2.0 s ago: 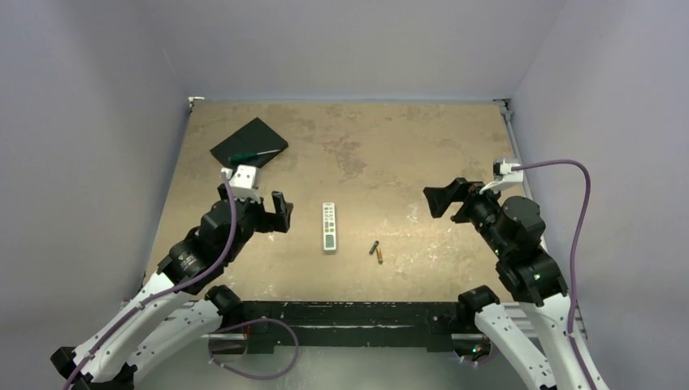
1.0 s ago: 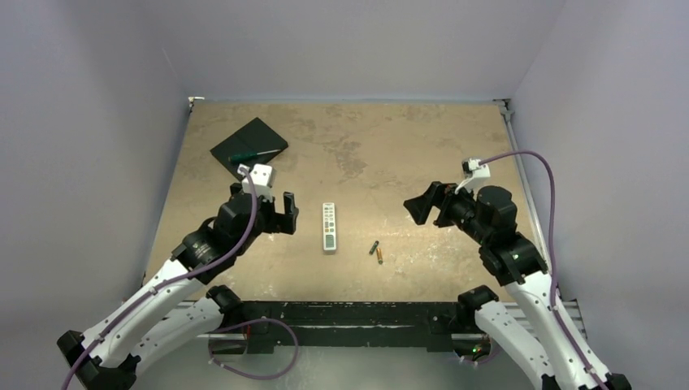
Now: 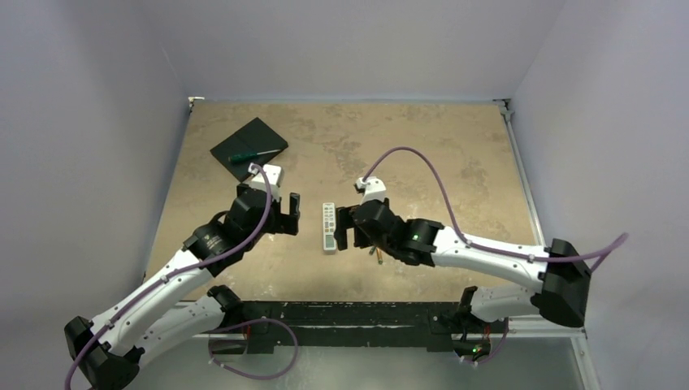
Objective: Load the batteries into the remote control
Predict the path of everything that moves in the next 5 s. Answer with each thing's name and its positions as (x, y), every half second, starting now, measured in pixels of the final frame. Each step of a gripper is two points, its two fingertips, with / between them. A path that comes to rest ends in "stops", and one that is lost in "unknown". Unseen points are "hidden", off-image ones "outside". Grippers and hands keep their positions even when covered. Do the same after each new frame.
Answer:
white remote control: (329, 227) (329, 227) (329, 227) hidden hidden hidden hidden (336, 225) (340, 229) (341, 237) (334, 246)
robot's left gripper: (266, 206)/(298, 213) (250, 203)/(284, 206) (245, 203)/(280, 204) (245, 203)/(279, 204) (244, 203)/(279, 204) (244, 203)/(279, 204) (245, 203)/(280, 204) (256, 207)/(289, 208) (286, 218)/(311, 217) (312, 231)/(323, 232) (321, 239)/(320, 240)
robot's right gripper: (336, 233)/(364, 226) (320, 228)/(348, 224) (316, 230)/(342, 227) (317, 234)/(339, 232) (319, 234)/(337, 232) (322, 234)/(339, 233) (326, 235)/(338, 234) (332, 234)/(345, 233) (337, 241)/(348, 239) (342, 251)/(349, 249) (338, 260)/(341, 257)

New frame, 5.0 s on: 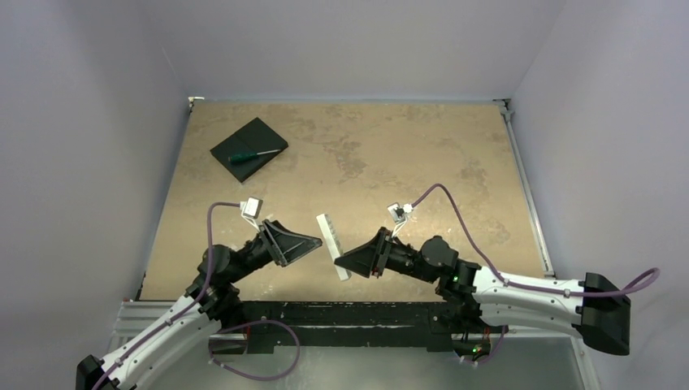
white remote control: (334, 247) (322, 245) (320, 245) (320, 245) (321, 251) (322, 260) (323, 269) (318, 285) (314, 294) stops
robot's left gripper: (321, 239)/(319, 240) (322, 239)/(315, 241) (323, 241)/(317, 242) (323, 241)/(321, 242) (323, 241)/(322, 242) (326, 250)/(325, 251) (327, 264)/(326, 268) (323, 280)/(322, 285) (318, 290)/(317, 295) (317, 293)/(315, 298) (318, 287)/(316, 296)
robot's right gripper: (337, 260)/(340, 258) (328, 259)/(329, 257) (325, 259)/(326, 257) (325, 259)/(326, 257) (325, 260)/(327, 258) (331, 266)/(339, 258) (335, 261)/(345, 244) (324, 266)/(337, 246) (319, 277)/(327, 260) (319, 275)/(321, 269) (321, 277)/(323, 269)

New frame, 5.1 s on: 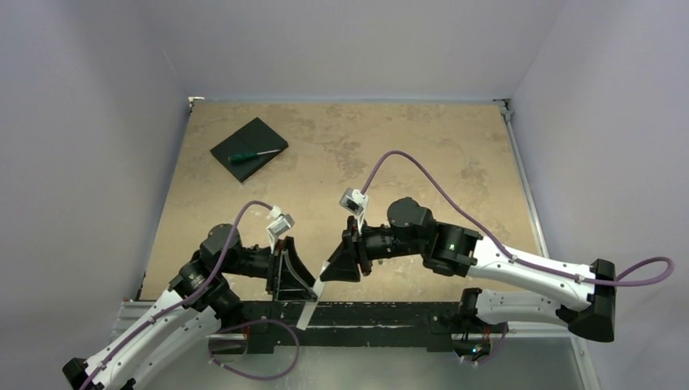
white remote control: (313, 295) (329, 276) (339, 245) (331, 225) (313, 225) (305, 229) (305, 229) (306, 228) (305, 229) (304, 228) (310, 236)
white battery cover: hidden hidden hidden hidden (328, 222) (324, 227) (323, 231) (325, 233) (326, 237) (326, 237) (331, 247)
robot's left gripper: (319, 284)/(317, 294) (317, 257)/(323, 265) (304, 248)/(312, 241) (297, 245)/(298, 230) (296, 239)/(293, 222) (298, 233)/(293, 217) (299, 227)/(295, 219) (300, 224)/(298, 221) (300, 224)/(299, 222) (300, 224)/(298, 223) (305, 231)/(304, 230)
robot's right gripper: (323, 276)/(326, 268) (343, 258)/(348, 250) (354, 229)/(363, 224) (346, 213)/(355, 208) (328, 221)/(337, 213) (323, 238)/(331, 228) (324, 238)/(333, 227) (325, 244)/(334, 233) (328, 252)/(342, 233) (330, 274)/(342, 249) (332, 277)/(342, 259)

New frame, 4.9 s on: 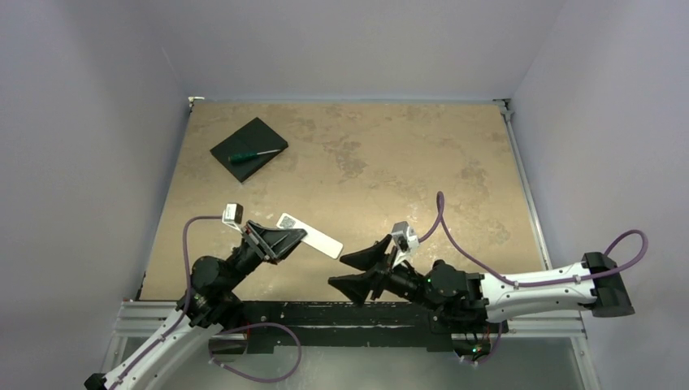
white remote control: (310, 236) (311, 238) (312, 241) (313, 243) (316, 242) (321, 238) (330, 233) (335, 239) (329, 259) (322, 261) (324, 262)
white battery cover: (331, 247) (331, 250) (332, 254) (333, 256) (336, 254) (340, 251) (349, 245) (356, 246) (350, 262) (343, 262) (344, 264)
robot's left gripper: (305, 231)/(304, 230) (306, 234)/(305, 233) (308, 236)/(306, 236) (309, 236)/(307, 236) (309, 235)/(307, 235) (312, 236)/(306, 236) (318, 242)/(312, 242) (321, 250)/(320, 250) (323, 256)/(321, 259) (324, 262)/(321, 265) (323, 265)/(321, 267)
robot's right gripper: (331, 280)/(341, 260) (337, 265)/(345, 256) (336, 260)/(341, 257) (336, 257)/(340, 255) (336, 254)/(337, 253) (345, 251)/(346, 251) (351, 244)/(353, 243) (357, 246)/(359, 244) (354, 261)/(355, 259) (346, 262)/(347, 260) (347, 264)/(348, 261)

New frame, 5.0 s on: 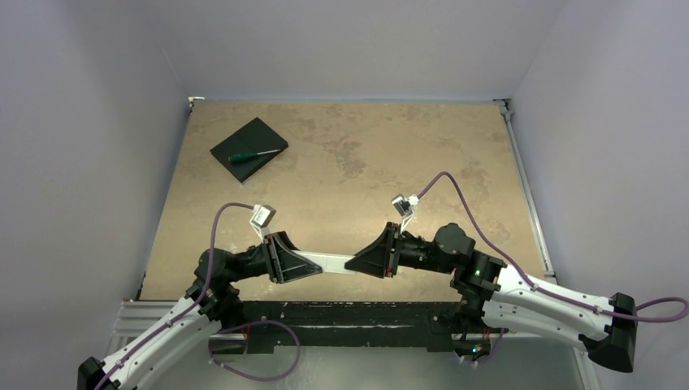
white battery cover: (344, 264) (344, 265) (344, 263) (342, 259) (341, 256) (342, 253) (345, 253) (350, 252) (359, 250) (367, 241) (375, 229)
robot's right gripper: (347, 264)/(348, 261) (348, 265)/(349, 263) (347, 265)/(352, 259) (345, 258)/(354, 253) (344, 257)/(352, 253) (349, 253)/(352, 251) (354, 251)/(356, 251) (358, 252)/(359, 252) (369, 250)/(370, 249) (372, 243)/(373, 242) (381, 226)/(382, 226)

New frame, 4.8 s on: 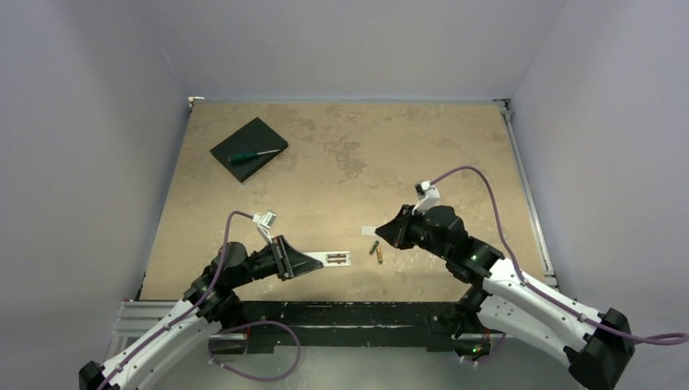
white battery cover: (372, 231) (382, 227) (391, 224) stops
robot's right gripper: (377, 230)/(378, 230) (387, 222)/(388, 223) (395, 223)/(396, 223) (397, 224)/(397, 225) (395, 224)/(400, 227) (396, 224)/(405, 228) (401, 228)/(411, 232) (400, 235)/(410, 237) (387, 242)/(397, 242) (383, 241)/(393, 241) (378, 242)/(389, 241)

